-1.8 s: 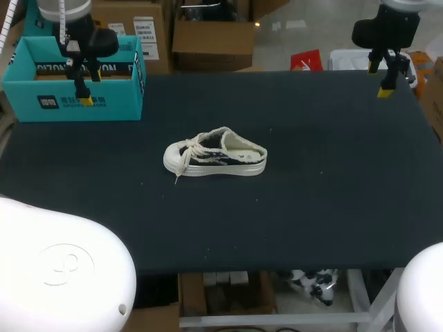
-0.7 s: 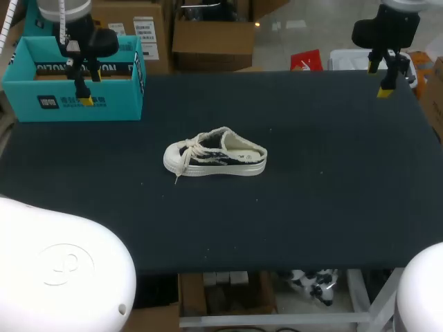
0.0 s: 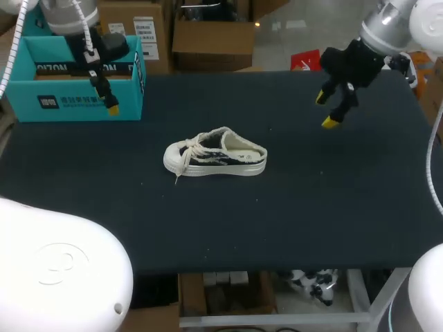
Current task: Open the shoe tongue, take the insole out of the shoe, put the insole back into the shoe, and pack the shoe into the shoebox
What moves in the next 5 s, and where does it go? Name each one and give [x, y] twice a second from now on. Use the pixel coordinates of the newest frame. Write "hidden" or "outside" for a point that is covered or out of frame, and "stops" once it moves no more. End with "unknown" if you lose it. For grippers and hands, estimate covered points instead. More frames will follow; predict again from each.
robot's left gripper: [109, 100] [114, 100] [130, 110] [152, 120] [175, 124] [186, 129] [191, 129] [196, 129] [204, 129] [216, 132] [218, 135]
robot's right gripper: [325, 110] [323, 117] [305, 128] [278, 145] [268, 158] [262, 158] [255, 159] [251, 161] stops

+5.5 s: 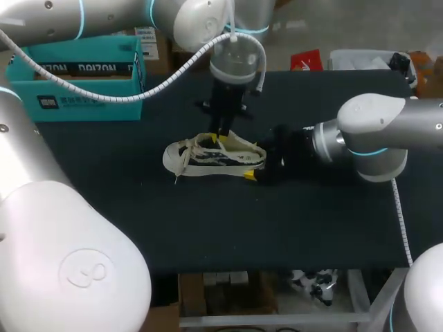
robot's left gripper: [218, 136] [191, 133] [173, 139] [183, 121] [199, 114] [210, 121] [217, 138] [218, 152] [217, 161] [219, 165] [220, 165]

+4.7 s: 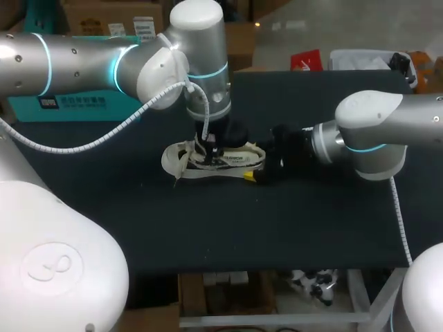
blue and white insole: [215, 158] [216, 158] [217, 156] [217, 155] [218, 152] [220, 148] [222, 143] [226, 127] [207, 118] [181, 110] [155, 102]
robot's left gripper: [219, 165] [220, 163] [221, 157] [221, 150] [224, 147] [230, 139] [228, 134] [230, 114] [225, 99] [191, 88] [159, 84]
robot's right gripper: [249, 162] [250, 162] [250, 161] [250, 161] [250, 160] [250, 161] [250, 161] [250, 161] [264, 155] [263, 127] [243, 119]

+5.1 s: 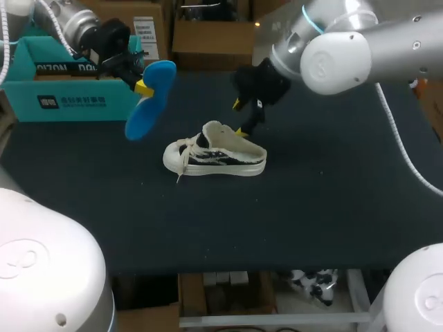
black and white canvas shoe: [215, 154] [215, 154] [215, 154] [216, 154] [221, 155] [227, 157] [230, 161] [237, 161] [245, 163] stops
blue and white insole: [150, 100] [126, 114] [117, 120] [120, 121] [140, 110] [160, 100] [164, 96] [164, 98] [168, 100] [178, 102] [182, 105]
robot's left gripper: [152, 86] [126, 100] [116, 107] [118, 110] [138, 98] [161, 86] [164, 83] [165, 84] [167, 87] [182, 88] [185, 94]
robot's right gripper: [240, 119] [227, 125] [225, 128] [225, 132] [232, 131] [238, 136] [239, 144] [251, 143] [258, 146] [273, 145] [280, 147]

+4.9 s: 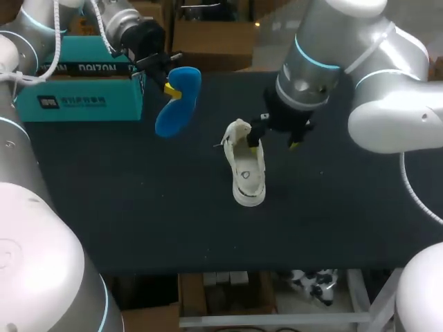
blue and white insole: [179, 102] [195, 113] [207, 116] [213, 109] [215, 109] [217, 114] [225, 125] [235, 132] [241, 135] [247, 137] [249, 139]
robot's left gripper: [181, 89] [199, 100] [206, 101] [210, 94] [216, 94] [220, 93] [221, 114] [233, 117] [241, 121] [244, 123] [246, 125]
robot's right gripper: [275, 146] [297, 144] [294, 141] [303, 143] [304, 145] [299, 144] [286, 148] [287, 150] [277, 152] [265, 146] [262, 144]

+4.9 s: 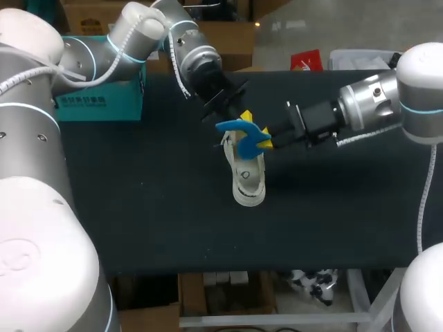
blue and white insole: [248, 138] [253, 145] [253, 151] [253, 158] [253, 159] [253, 159] [254, 159] [251, 158] [248, 159] [246, 160] [243, 163]
robot's left gripper: [246, 124] [243, 123] [226, 118] [215, 120] [207, 118] [210, 120] [212, 121] [222, 137] [217, 145] [218, 147] [231, 152]
robot's right gripper: [262, 144] [265, 148] [264, 151] [263, 158] [263, 160] [262, 159] [265, 158] [262, 157] [257, 159] [255, 160] [250, 164]

